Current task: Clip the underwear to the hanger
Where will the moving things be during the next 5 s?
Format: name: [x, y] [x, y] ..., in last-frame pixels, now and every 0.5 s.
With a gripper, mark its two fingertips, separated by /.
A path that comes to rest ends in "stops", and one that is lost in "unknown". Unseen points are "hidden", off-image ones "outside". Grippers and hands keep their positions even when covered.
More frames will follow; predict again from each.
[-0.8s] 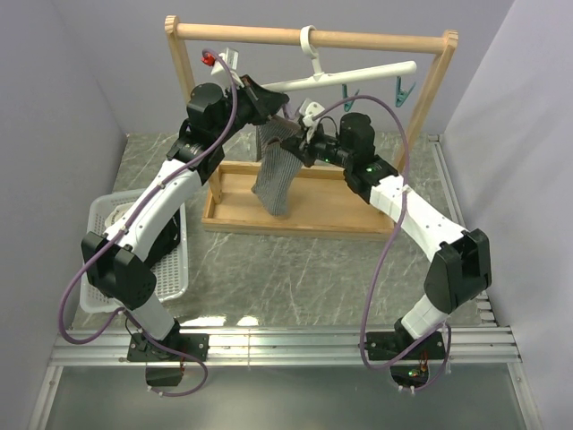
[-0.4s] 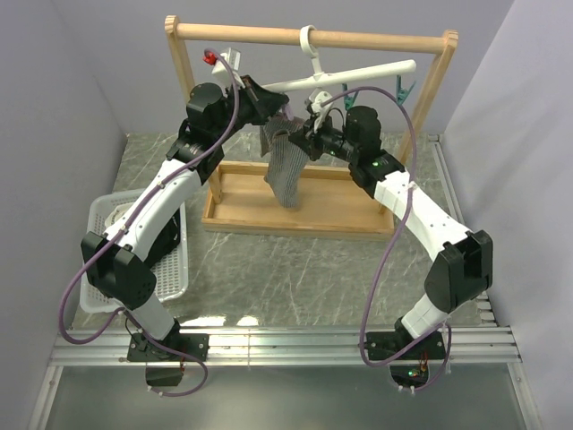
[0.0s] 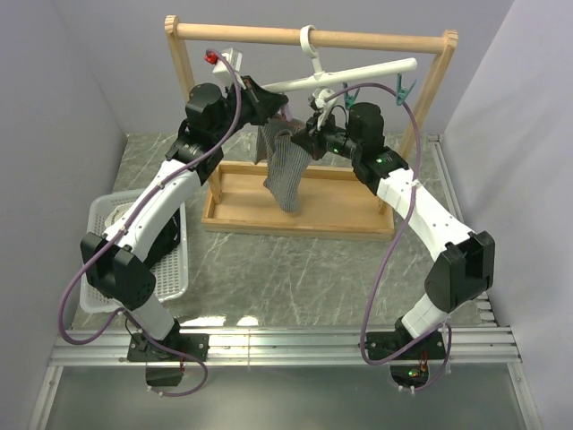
robot's right gripper: [293, 137]/[293, 137] [297, 131]/[297, 131] [299, 126]/[299, 126] [297, 126]/[297, 126] [297, 126]/[297, 126] [297, 128]/[297, 128] [296, 129]/[296, 129] [296, 129]/[296, 129] [296, 133]/[296, 133] [299, 128]/[299, 128] [297, 127]/[297, 127]

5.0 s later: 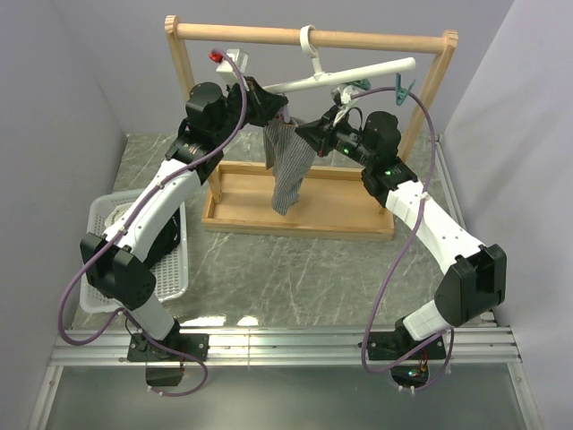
grey striped underwear: [289, 160] [292, 162] [292, 165] [293, 165] [291, 166] [293, 163] [295, 162] [294, 162] [291, 160] [281, 155] [275, 148]
robot's left gripper: [285, 99]/[285, 99] [286, 100]/[287, 100] [287, 100]/[288, 100] [288, 100]/[288, 100] [288, 101]/[289, 101] [286, 100]/[289, 101] [281, 101]/[289, 102] [276, 107]/[291, 111] [264, 114]/[286, 126] [246, 139]/[270, 154] [225, 160]/[252, 174]
robot's right gripper: [298, 127]/[298, 127] [299, 125]/[299, 125] [298, 125]/[298, 125] [297, 125]/[297, 125] [298, 122]/[298, 122] [304, 119]/[304, 119] [304, 119]/[304, 119] [304, 119]/[304, 119] [303, 122]/[303, 122] [300, 136]/[308, 131] [300, 161]/[311, 153]

